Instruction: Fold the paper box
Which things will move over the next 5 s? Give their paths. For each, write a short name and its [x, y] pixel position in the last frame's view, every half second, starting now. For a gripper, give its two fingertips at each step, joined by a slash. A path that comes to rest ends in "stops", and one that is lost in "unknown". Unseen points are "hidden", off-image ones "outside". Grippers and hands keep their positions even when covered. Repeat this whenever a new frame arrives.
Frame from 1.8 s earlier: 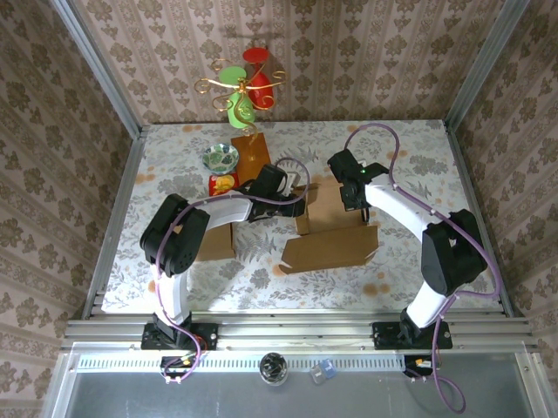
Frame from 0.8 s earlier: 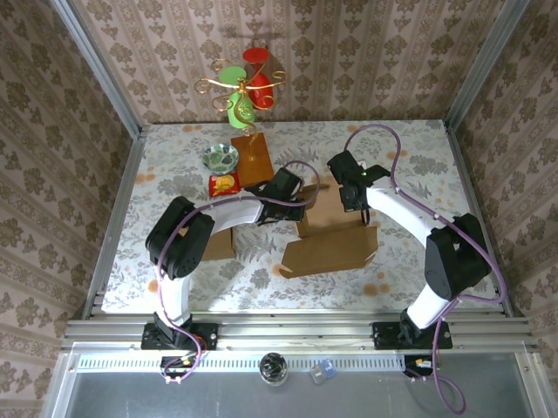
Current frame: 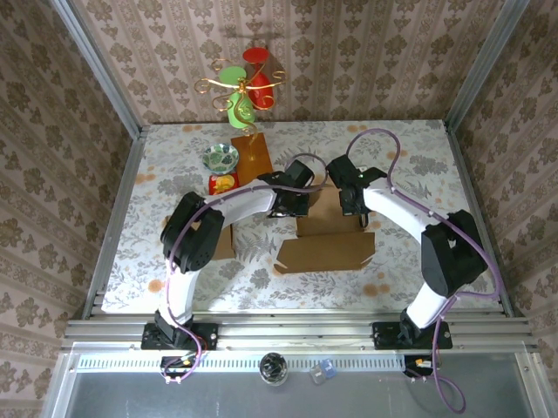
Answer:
brown cardboard box: [327, 230] [324, 231] [322, 231] [322, 231] [329, 228] [353, 217] [365, 214] [356, 219] [361, 216] [366, 215] [368, 216]
robot's left gripper: [298, 211]/[299, 211] [296, 219]/[297, 219] [293, 216]/[307, 217] [291, 213]/[308, 213] [286, 182]/[304, 183] [255, 176]/[269, 176] [295, 216]/[305, 215] [315, 214]/[325, 212] [322, 210]/[331, 208] [325, 205]/[334, 203] [328, 204]/[337, 203]
robot's right gripper: [361, 204]/[362, 204] [358, 218]/[360, 217] [356, 222]/[358, 222] [355, 223]/[357, 223] [364, 233]/[366, 233] [390, 238]/[391, 239] [383, 247]/[383, 249] [368, 254]/[368, 259] [362, 235]/[365, 254] [363, 181]/[372, 197] [343, 177]/[357, 185]

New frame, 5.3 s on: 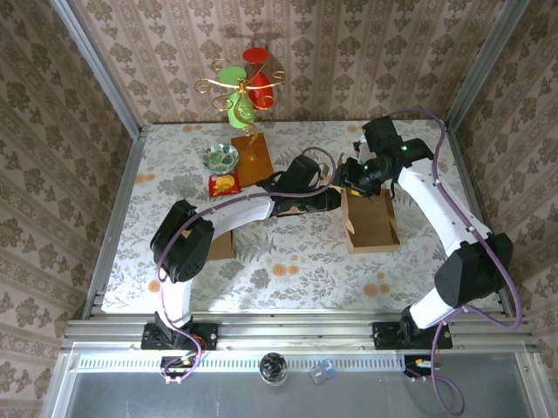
brown cardboard box: [369, 217] [367, 218] [360, 218] [359, 218] [359, 218] [358, 218] [353, 219] [331, 220] [311, 225] [305, 223] [308, 217]
robot's left gripper: [330, 203]/[339, 202] [327, 204]/[337, 203] [302, 194]/[314, 194] [308, 215]/[320, 223] [320, 206]/[329, 213] [323, 209]/[323, 209] [314, 206]/[314, 206] [290, 202]/[290, 202] [271, 204]/[271, 204] [264, 200]/[264, 201] [265, 201]/[265, 201]
robot's right gripper: [335, 184]/[347, 189] [342, 187]/[343, 187] [352, 177]/[352, 177] [357, 172]/[357, 172] [357, 172]/[357, 173] [356, 174]/[356, 174] [347, 150]/[359, 161] [371, 162]/[383, 168] [364, 203]/[379, 201] [348, 206]/[362, 199] [342, 198]/[348, 195]

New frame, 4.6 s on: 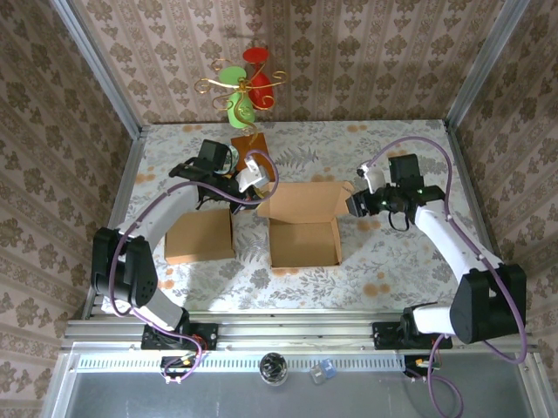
brown cardboard box: [304, 223] [308, 216] [312, 209] [316, 202] [323, 194] [324, 191] [325, 191] [327, 192] [328, 199] [329, 204] [330, 206]
robot's left gripper: [264, 201]/[264, 201] [265, 200]/[265, 200] [265, 193]/[265, 193] [281, 176]/[281, 176] [293, 165]/[293, 165] [295, 165]/[295, 165] [297, 168]/[297, 169] [297, 172]/[297, 172] [299, 179]/[299, 179] [301, 184]/[301, 184] [300, 185]/[301, 185]
robot's right gripper: [347, 203]/[360, 196] [342, 198]/[347, 195] [343, 195]/[344, 195] [353, 182]/[354, 182] [360, 174]/[361, 174] [359, 176]/[359, 176] [359, 176]/[360, 176] [360, 176]/[360, 176] [353, 189]/[363, 190] [355, 193]/[372, 202] [361, 191]/[370, 209]

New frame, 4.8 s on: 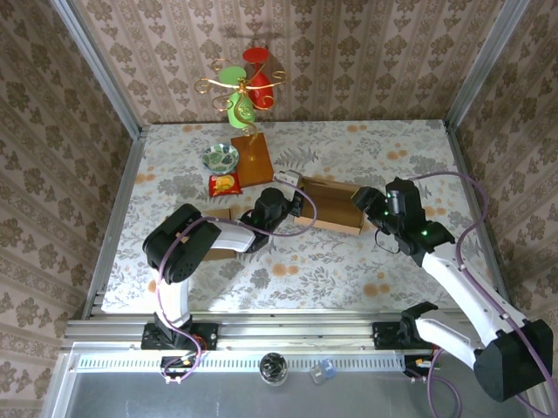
robot's left gripper: [301, 184]/[301, 184] [301, 186]/[301, 186] [301, 186]/[301, 186] [300, 187]/[301, 187] [294, 199]/[299, 201] [284, 204]/[293, 207] [271, 171]/[284, 170] [291, 195]/[302, 194] [294, 200]/[303, 199] [299, 201]/[304, 201] [299, 207]/[304, 206]
robot's right gripper: [357, 195]/[372, 208] [361, 186]/[362, 206] [355, 182]/[354, 194] [351, 189]/[350, 193] [349, 201]/[349, 202] [349, 204]/[349, 205] [349, 207]/[349, 208] [349, 211]/[349, 212] [348, 212]/[348, 213] [348, 214]/[348, 215] [353, 216]/[356, 228]

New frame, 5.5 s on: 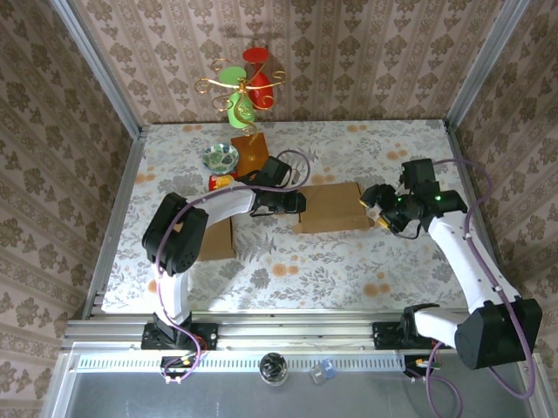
brown cardboard box: [332, 208] [332, 208] [333, 209] [333, 209] [332, 211] [328, 212] [325, 211] [325, 206] [327, 206] [329, 213] [331, 221]
robot's left gripper: [298, 208]/[304, 207] [296, 208]/[304, 208] [294, 206]/[302, 206] [293, 207]/[302, 206] [298, 210]/[302, 209] [293, 206]/[295, 206] [294, 206]/[295, 205] [286, 202]/[294, 201] [298, 207]/[305, 228] [292, 206]/[298, 232] [297, 214]/[300, 232]
robot's right gripper: [363, 202]/[378, 218] [360, 201]/[376, 209] [359, 205]/[369, 210] [354, 206]/[368, 214] [351, 198]/[370, 209] [345, 198]/[360, 211] [342, 197]/[350, 210] [343, 191]/[347, 201] [346, 190]/[348, 202] [344, 204]/[347, 217] [344, 215]/[346, 229]

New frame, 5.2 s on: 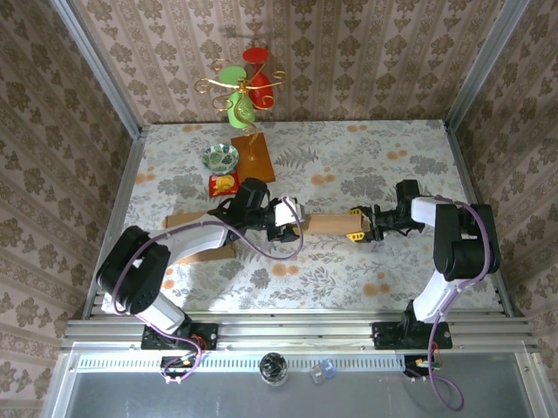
brown cardboard box: [331, 224] [330, 221] [329, 219] [328, 219] [328, 219] [325, 221] [318, 222] stops
robot's right gripper: [346, 219]/[347, 234] [355, 206]/[357, 228] [373, 193]/[377, 212] [346, 208]/[352, 225] [346, 211]/[349, 222] [348, 203]/[354, 214] [363, 190]/[373, 193] [352, 202]/[362, 201] [352, 204]/[357, 203] stops

